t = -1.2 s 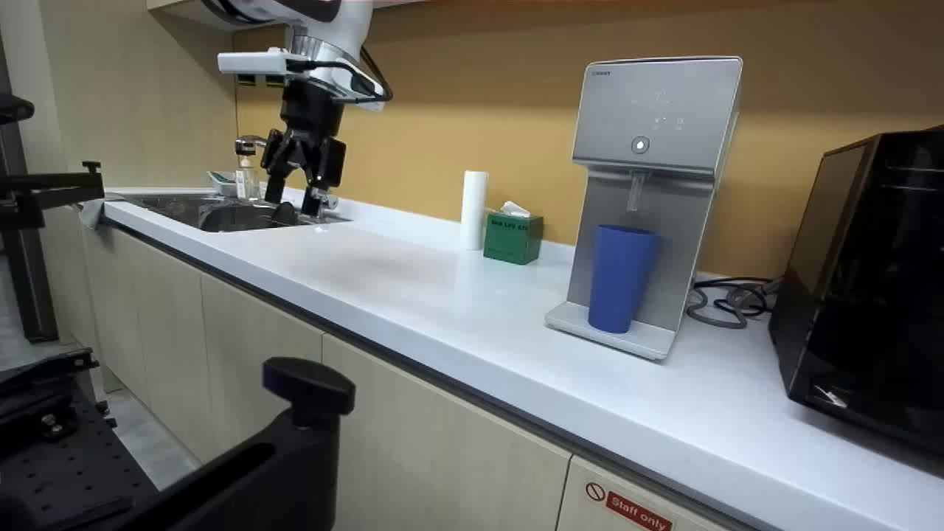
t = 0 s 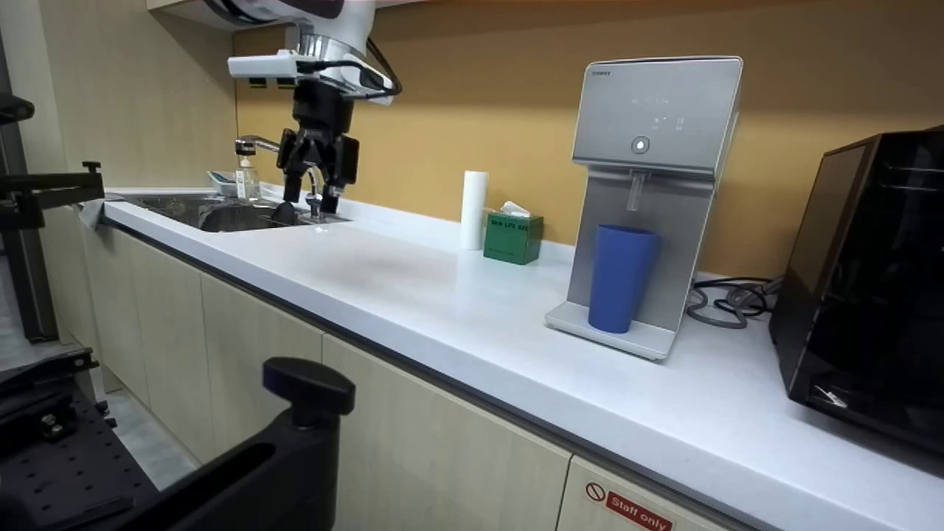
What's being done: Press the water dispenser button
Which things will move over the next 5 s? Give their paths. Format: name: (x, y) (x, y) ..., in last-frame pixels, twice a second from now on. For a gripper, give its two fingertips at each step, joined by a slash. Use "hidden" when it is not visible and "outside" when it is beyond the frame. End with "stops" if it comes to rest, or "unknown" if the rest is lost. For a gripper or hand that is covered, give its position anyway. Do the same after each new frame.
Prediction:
black two-finger gripper: (289, 201)/(329, 211) (385, 175)/(429, 175) (450, 133)/(503, 122) (463, 128)/(517, 115) (510, 121)/(552, 113) (564, 111)/(584, 108) (601, 105)/(608, 104) (612, 114)/(619, 113) (618, 125)/(625, 122) (626, 138)/(633, 136) (634, 146)/(642, 145)

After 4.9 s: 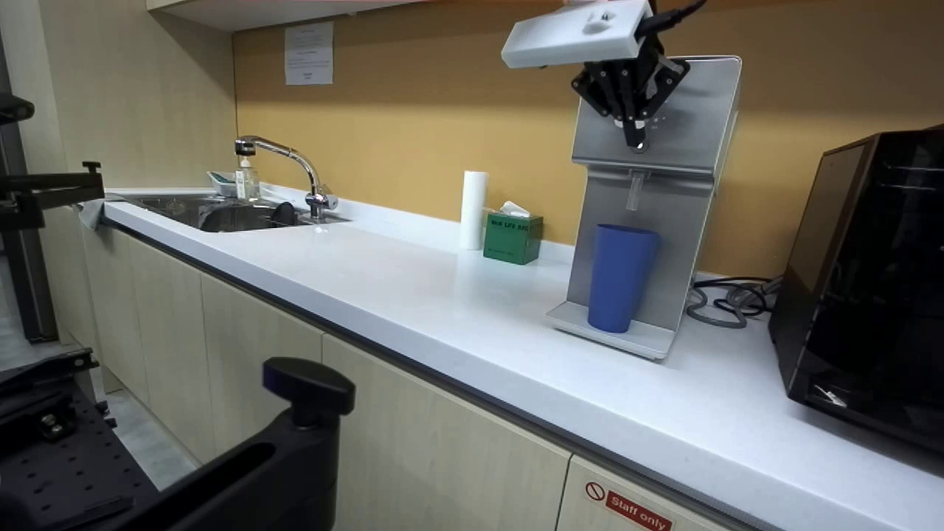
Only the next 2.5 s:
black two-finger gripper: (633, 145)/(640, 143) (638, 151)/(646, 150) (635, 154)/(643, 153) (635, 153)/(642, 152) (642, 143)/(649, 142) (613, 131)/(646, 129)

